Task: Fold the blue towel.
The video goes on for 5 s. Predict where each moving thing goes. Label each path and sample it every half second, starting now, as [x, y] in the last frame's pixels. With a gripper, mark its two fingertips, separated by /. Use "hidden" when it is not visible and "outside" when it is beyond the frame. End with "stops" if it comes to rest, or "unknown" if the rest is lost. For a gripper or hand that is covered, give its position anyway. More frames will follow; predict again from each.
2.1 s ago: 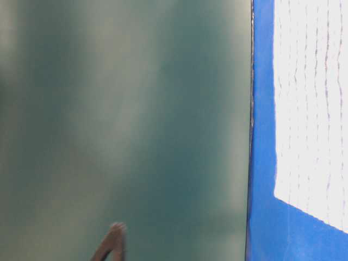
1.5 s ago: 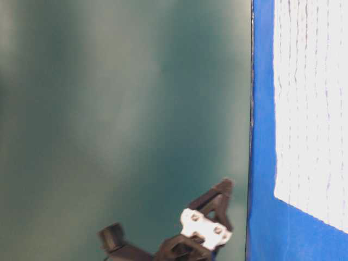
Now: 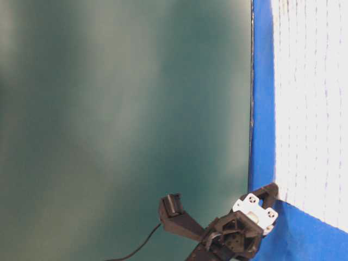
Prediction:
white towel with blue stripes: [312, 108] [300, 110] [306, 109] [321, 117] [326, 119] [327, 117] [328, 115] [328, 115] [326, 115] [316, 115] [306, 114]
robot's left gripper: [265, 185]/[267, 183] [225, 182]/[227, 180] [245, 190]/[247, 189] [274, 214]/[278, 215] [288, 219]/[291, 221] [300, 220]/[322, 231] [284, 213]/[310, 222] [263, 209]/[284, 210] [288, 207]/[311, 206] [298, 210]/[307, 209] [294, 211]/[296, 210]

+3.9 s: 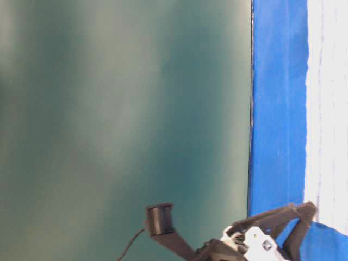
white towel with blue stripes: [328, 115] [318, 115] [308, 115] [298, 114] [291, 108] [280, 80] [261, 23] [247, 21] [249, 5] [273, 42] [296, 80]
robot's left gripper: [284, 206]/[306, 205] [293, 209]/[312, 208] [302, 212]/[305, 212] [234, 208]/[236, 208] [238, 208]/[240, 208] [202, 153]/[203, 154] outside outside outside [336, 48]/[340, 46] outside
robot's right gripper: outside outside outside outside outside [176, 1]/outside [165, 55]/[165, 49] [162, 48]/[162, 43] [173, 28]/[172, 22] [205, 102]/[202, 95] [205, 121]/[203, 114]

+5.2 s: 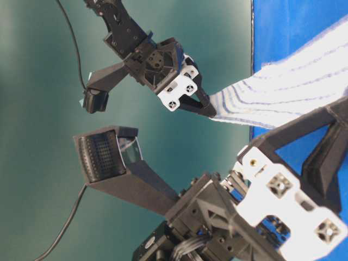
white towel with blue stripes: [299, 85] [306, 92] [311, 97] [311, 97] [311, 97] [311, 97] [311, 97] [311, 97] [309, 96] [306, 95] [307, 93]
robot's left gripper: outside [328, 157]/outside [195, 184]/[194, 183] [179, 194]/[176, 188] [203, 168]/[203, 152] [244, 163]/[249, 140] [256, 158]/[262, 135] [262, 142]/[263, 140] [257, 139]/[258, 137] [237, 139]/[237, 136] [246, 132]/[247, 130]
robot's right gripper: [205, 121]/[203, 114] [202, 120]/[196, 101] [167, 64]/[166, 54] [168, 44]/[167, 36] [202, 66]/[198, 50] [248, 83]/[240, 63] [268, 88]/[258, 67] [265, 84]/[262, 76] [260, 83]/[256, 75] [241, 81]/[238, 73] [250, 70]/[246, 64]

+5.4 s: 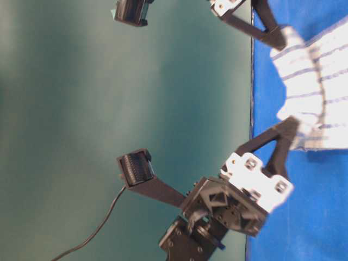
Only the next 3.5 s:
white towel with blue stripes: [319, 88] [323, 86] [328, 84] stops
robot's left gripper: [285, 121]/[288, 119] outside outside outside [257, 143]/[283, 150] [179, 178]/[187, 192] outside outside
robot's right gripper: [279, 48]/[273, 46] [338, 12]/[325, 19] outside/[339, 9] outside/[347, 7] outside/[283, 15] outside/[175, 4] outside outside

